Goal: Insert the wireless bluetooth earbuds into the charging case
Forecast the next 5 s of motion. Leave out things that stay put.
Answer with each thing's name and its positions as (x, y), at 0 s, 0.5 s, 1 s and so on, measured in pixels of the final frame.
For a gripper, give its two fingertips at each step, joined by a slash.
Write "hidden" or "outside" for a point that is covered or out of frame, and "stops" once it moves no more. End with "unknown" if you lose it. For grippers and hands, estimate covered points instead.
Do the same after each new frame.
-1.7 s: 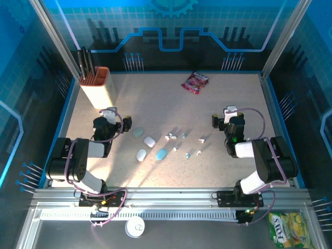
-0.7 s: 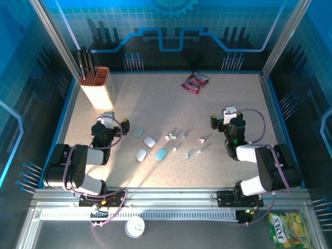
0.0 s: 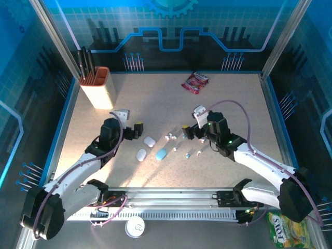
blue charging case: (161, 154) (161, 154) (161, 154) (161, 154) (162, 155) (164, 144) (166, 134) (167, 124) (169, 118) (172, 115) (178, 121)
robot's left gripper: (122, 119)/(140, 123) (146, 139)/(161, 148) (155, 146)/(169, 155) (156, 151)/(166, 158) (159, 152)/(166, 157) (161, 146)/(168, 148) (161, 125)/(166, 122) (163, 122)/(166, 117) (163, 121)/(166, 115) (159, 120)/(167, 107) (165, 117)/(171, 120)
robot's right gripper: (186, 125)/(202, 115) (185, 137)/(201, 134) (195, 145)/(211, 147) (196, 147)/(211, 150) (195, 147)/(211, 150) (194, 141)/(209, 142) (181, 140)/(194, 132) (164, 125)/(175, 117) (164, 122)/(167, 120) (174, 116)/(176, 115) (181, 122)/(182, 121)

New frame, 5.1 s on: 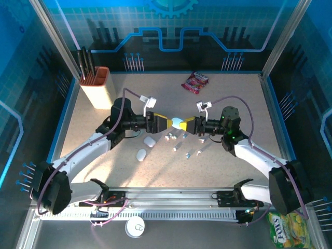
robot's left gripper: (167, 119)/(172, 123) (175, 125)/(176, 127) (175, 127)/(176, 127) (172, 132)/(174, 131) (172, 131)/(173, 130) (170, 124)/(174, 127) (171, 122)/(172, 139) (179, 125)/(178, 135) stops
robot's right gripper: (181, 124)/(181, 123) (179, 126)/(179, 125) (181, 124)/(181, 121) (175, 136)/(180, 118) (176, 134)/(177, 127) (182, 128)/(184, 122) (182, 130)/(183, 124) (178, 132)/(178, 126) (179, 131)/(179, 125) (179, 132)/(180, 126) (180, 134)/(180, 128)

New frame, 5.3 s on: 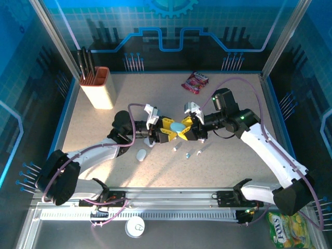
blue charging case: (178, 127) (178, 126) (178, 126) (178, 127) (177, 126) (175, 125) (174, 124) (173, 123) stops
robot's left gripper: (178, 127)/(177, 134) (178, 126)/(177, 133) (178, 125)/(177, 133) (177, 126)/(177, 133) (177, 127)/(176, 135) (175, 125)/(174, 132) (173, 123)/(173, 129) stops
robot's right gripper: (180, 134)/(180, 128) (180, 134)/(182, 122) (181, 132)/(183, 119) (181, 128)/(185, 114) (182, 122)/(188, 108) (184, 126)/(190, 109) (183, 125)/(191, 111) (176, 119)/(178, 114) (173, 119)/(174, 118) stops

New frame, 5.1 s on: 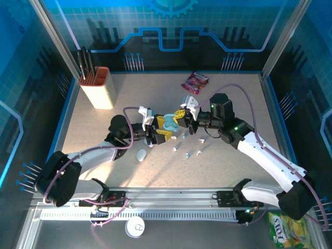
blue charging case: (171, 122) (170, 122) (170, 123) (167, 121) (164, 124) (161, 126) (160, 127) (159, 128) (158, 128) (157, 127) (150, 124)
robot's left gripper: (172, 123)/(173, 133) (172, 124)/(172, 131) (171, 124)/(172, 131) (168, 123)/(169, 129) (164, 123)/(166, 130) (162, 127)/(164, 134) (160, 128)/(162, 135) (159, 129)/(161, 136) (159, 128)/(161, 135) (158, 128)/(160, 135) (152, 126)/(155, 132)
robot's right gripper: (174, 117)/(174, 117) (173, 117)/(173, 116) (178, 119)/(185, 106) (196, 122)/(205, 121) (187, 142)/(197, 143) (175, 131)/(184, 131) (173, 132)/(182, 132) (175, 133)/(184, 133) (175, 132)/(183, 132) (175, 135)/(183, 135) (177, 138)/(186, 137)

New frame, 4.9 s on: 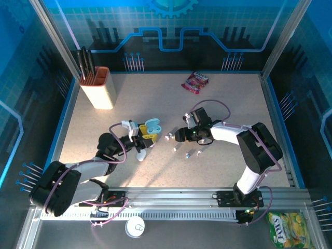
blue charging case: (153, 126) (138, 115) (134, 113) (134, 113) (134, 113) (134, 113) (140, 115) (156, 122) (165, 126) (167, 130) (167, 130)
blue earbud: hidden (183, 140) hidden hidden hidden hidden hidden hidden (178, 137) (172, 133) (169, 133)
robot's left gripper: (154, 127)/(157, 134) (139, 117)/(143, 122) (135, 114)/(139, 119) (135, 114)/(139, 119) (135, 114)/(139, 119) (135, 114)/(139, 119) (139, 117)/(143, 122) (157, 124)/(160, 129) (165, 128)/(167, 134) (167, 132)/(169, 138) (168, 133)/(169, 139)
robot's right gripper: (176, 138)/(185, 137) (174, 135)/(185, 130) (179, 139)/(184, 134) (180, 140)/(185, 136) (181, 141)/(185, 138) (182, 140)/(185, 138) (184, 140)/(187, 139) (187, 138)/(190, 138) (180, 137)/(182, 136) (173, 132)/(175, 131) (171, 131)/(173, 130)

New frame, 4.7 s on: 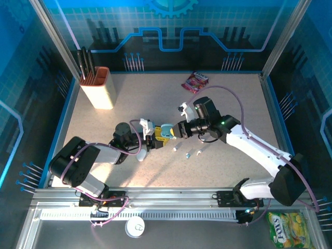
blue charging case: (167, 131) (167, 130) (167, 130) (162, 126) (159, 124) (157, 124) (157, 123) (157, 122) (155, 122) (150, 118) (140, 113)
blue earbud: (170, 132) (169, 133) (168, 134) (162, 130) (160, 129) (159, 128) (158, 128) (158, 127) (157, 127) (153, 123) (142, 117)
robot's left gripper: (168, 133)/(169, 139) (168, 132)/(169, 138) (167, 131)/(169, 137) (161, 127)/(163, 133) (159, 126)/(161, 131) (158, 125)/(160, 131) (158, 125)/(160, 131) (157, 124)/(160, 130) (156, 123)/(158, 129) (151, 120)/(154, 125) (140, 115)/(144, 119)
robot's right gripper: (172, 131)/(174, 131) (170, 132)/(172, 131) (169, 132)/(175, 129) (186, 139)/(194, 137) (185, 152)/(191, 152) (185, 152)/(188, 151) (187, 150)/(188, 150) (184, 149)/(186, 149) (188, 154)/(190, 154) (188, 153)/(193, 151) (182, 157)/(187, 152)

